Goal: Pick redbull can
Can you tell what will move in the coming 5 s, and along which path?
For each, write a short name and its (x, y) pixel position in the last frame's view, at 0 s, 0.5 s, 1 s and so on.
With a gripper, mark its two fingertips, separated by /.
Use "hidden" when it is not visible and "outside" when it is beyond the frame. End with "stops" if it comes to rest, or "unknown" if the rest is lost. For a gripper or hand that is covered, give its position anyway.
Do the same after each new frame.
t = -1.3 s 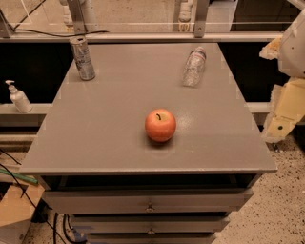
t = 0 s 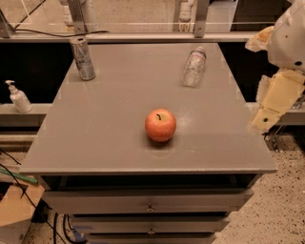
robot gripper: (252, 130)/(247, 46) (228, 115)/(225, 37) (196, 98)/(193, 28) (166, 86)/(164, 23) (147, 86)/(149, 28) (129, 87)/(134, 32) (111, 87)/(123, 37) (99, 81)/(120, 38) (92, 78)/(117, 40) (87, 77)/(113, 41) (78, 76)/(105, 40)

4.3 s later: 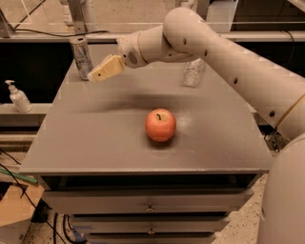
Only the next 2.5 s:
robot gripper: (90, 78)/(116, 41) (81, 77)/(108, 40) (74, 72)/(98, 41) (69, 67)/(88, 42) (64, 61)/(79, 43) (66, 52)/(75, 39)

